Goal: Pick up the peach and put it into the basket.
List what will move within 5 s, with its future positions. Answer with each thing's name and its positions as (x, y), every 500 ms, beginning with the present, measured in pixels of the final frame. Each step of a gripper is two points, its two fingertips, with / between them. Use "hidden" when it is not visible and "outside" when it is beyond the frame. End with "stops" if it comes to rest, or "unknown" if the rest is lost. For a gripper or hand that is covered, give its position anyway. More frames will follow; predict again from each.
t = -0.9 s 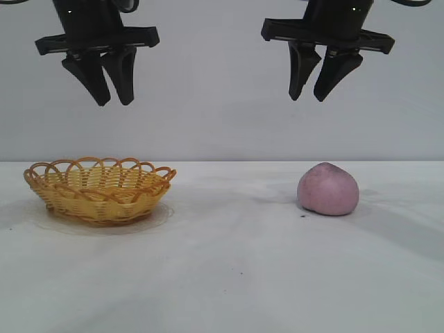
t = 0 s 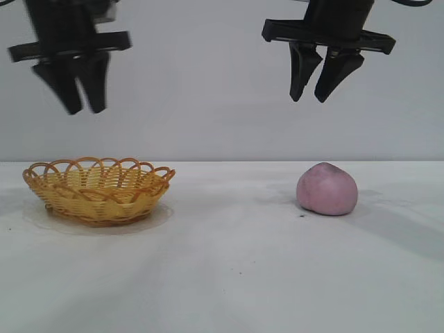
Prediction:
yellow wicker basket: (99, 191) (102, 192) (116, 194) (146, 198) (176, 202) (196, 205) stops
left gripper: (74, 113)/(98, 112) (57, 159)/(75, 158) (56, 191)/(70, 188) (78, 201)/(92, 194) (100, 211)/(114, 200) (114, 218)/(128, 204) outside outside outside outside outside
right gripper: (295, 101)/(321, 102) (296, 101)/(322, 102) (296, 102)/(323, 103) (297, 103)/(323, 104) (297, 104)/(323, 104) (298, 104)/(323, 105) (298, 104)/(323, 104) (298, 104)/(323, 104) (297, 104)/(322, 104) (297, 118)/(323, 118) (300, 133)/(326, 133)

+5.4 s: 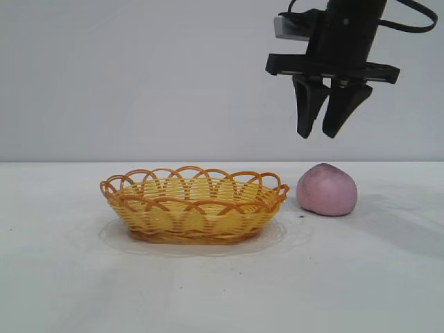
pink peach: (327, 190) (312, 173) (257, 123) (203, 165) (200, 175) (197, 186) (195, 194) stops
right gripper: (304, 137)/(330, 137) (301, 157)/(324, 155) (250, 105)/(264, 101) (218, 140)/(233, 135) (291, 139)/(303, 136) (365, 137)/(372, 136) (420, 136)/(425, 136) outside outside outside outside

